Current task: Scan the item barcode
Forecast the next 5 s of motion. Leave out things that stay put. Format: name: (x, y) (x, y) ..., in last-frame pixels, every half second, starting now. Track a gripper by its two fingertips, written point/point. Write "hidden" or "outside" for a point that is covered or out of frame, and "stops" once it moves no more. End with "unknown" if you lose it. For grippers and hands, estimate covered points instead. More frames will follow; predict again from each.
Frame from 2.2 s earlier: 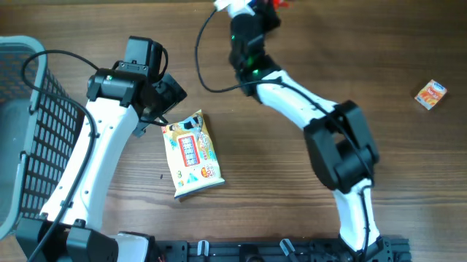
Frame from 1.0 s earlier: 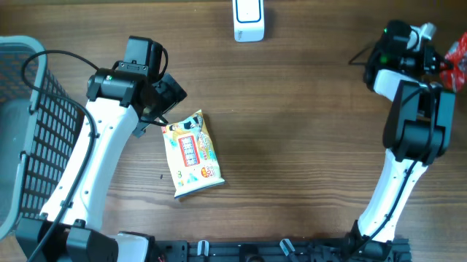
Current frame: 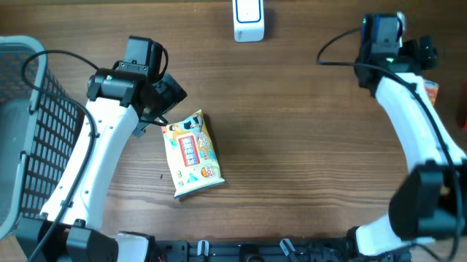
pale yellow wipes pack: (191, 154) (191, 154) (191, 154) (194, 149) (198, 141) (200, 136) (197, 137) (181, 139) (164, 141) (165, 145) (187, 152)
robot's left gripper: (145, 122)/(175, 96) (146, 121)/(175, 96) (153, 141)/(183, 118) (179, 166)/(204, 151) (190, 140)/(190, 140) (152, 121)/(186, 105) (182, 120)/(204, 110) (164, 110)/(164, 110) (137, 105)/(137, 105) (183, 122)/(204, 123) (149, 120)/(181, 109)
robot's right gripper: (391, 63)/(432, 51) (281, 79)/(304, 81) (300, 72)/(331, 80) stops

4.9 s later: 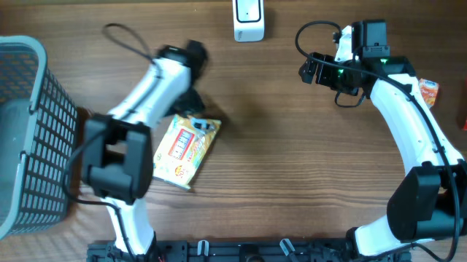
pale yellow wipes pack: (185, 151) (193, 156) (158, 132) (139, 103) (170, 117) (181, 140) (177, 145) (192, 150) (203, 151) (207, 151) (212, 156)
robot's left gripper: (158, 123)/(191, 115) (173, 145)/(201, 136) (166, 149)/(166, 149) (110, 89)/(110, 89) (171, 119)/(173, 119) (184, 128)/(205, 124) (179, 133)/(181, 132) (228, 109)/(229, 108) (235, 132)/(237, 131) (181, 128)/(183, 127) (233, 158)/(235, 158)

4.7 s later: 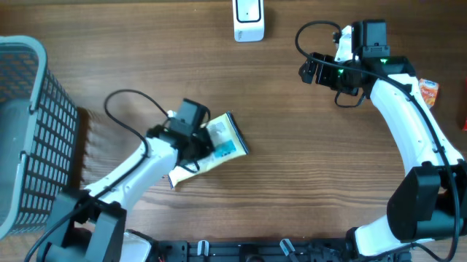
pale yellow wipes pack: (207, 151) (216, 159) (217, 161) (217, 161) (199, 160) (237, 156) (247, 156) (251, 160) (258, 144) (260, 117) (263, 89)
robot's left gripper: (203, 150)/(206, 149) (245, 159)/(245, 159) (125, 151)/(158, 127) (132, 151)/(164, 126) (132, 151)/(165, 126) (132, 151)/(165, 126) (183, 136)/(214, 121) (227, 174)/(241, 169) (220, 169)/(235, 161) (222, 168)/(237, 160) (147, 139)/(177, 117)
robot's right gripper: (301, 71)/(331, 80) (301, 71)/(331, 80) (301, 71)/(331, 80) (249, 146)/(275, 162) (224, 170)/(232, 176) (286, 143)/(286, 143) (271, 165)/(297, 177) (250, 148)/(273, 159) (241, 155)/(263, 168) (253, 169)/(253, 169) (274, 105)/(274, 105)

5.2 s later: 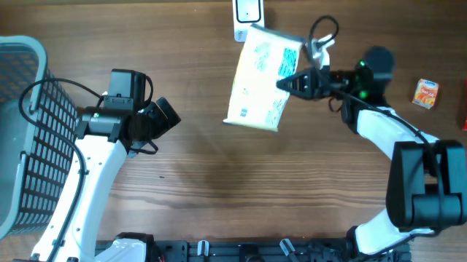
pale yellow wipes pack: (263, 78) (263, 68) hidden (260, 15) (269, 10) (347, 33) (447, 74) (440, 76) stops
robot's right gripper: (278, 84)/(278, 85) (279, 73)/(279, 74) (295, 30)/(296, 31) (242, 6)/(243, 6) outside outside (440, 39)/outside (412, 28)/(459, 23) (352, 85)/(392, 97) (328, 123)/(355, 145) (323, 122)/(350, 144)

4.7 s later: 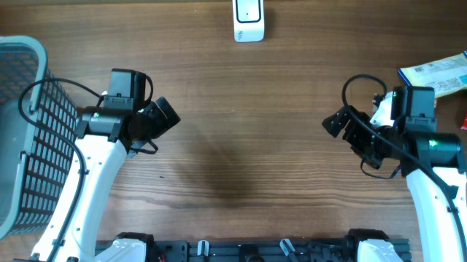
robot's left gripper: (142, 139)/(172, 117) (142, 139)/(172, 117) (142, 139)/(172, 117) (142, 139)/(172, 117) (142, 139)/(172, 117) (142, 139)/(172, 117) (142, 138)/(172, 116) (149, 142)/(184, 147) (146, 136)/(183, 148) (136, 130)/(176, 140) (127, 139)/(166, 140)
robot's right gripper: (325, 122)/(351, 144) (323, 122)/(350, 144) (324, 118)/(351, 137) (302, 153)/(332, 130) (321, 139)/(354, 132) (327, 137)/(364, 132) stops

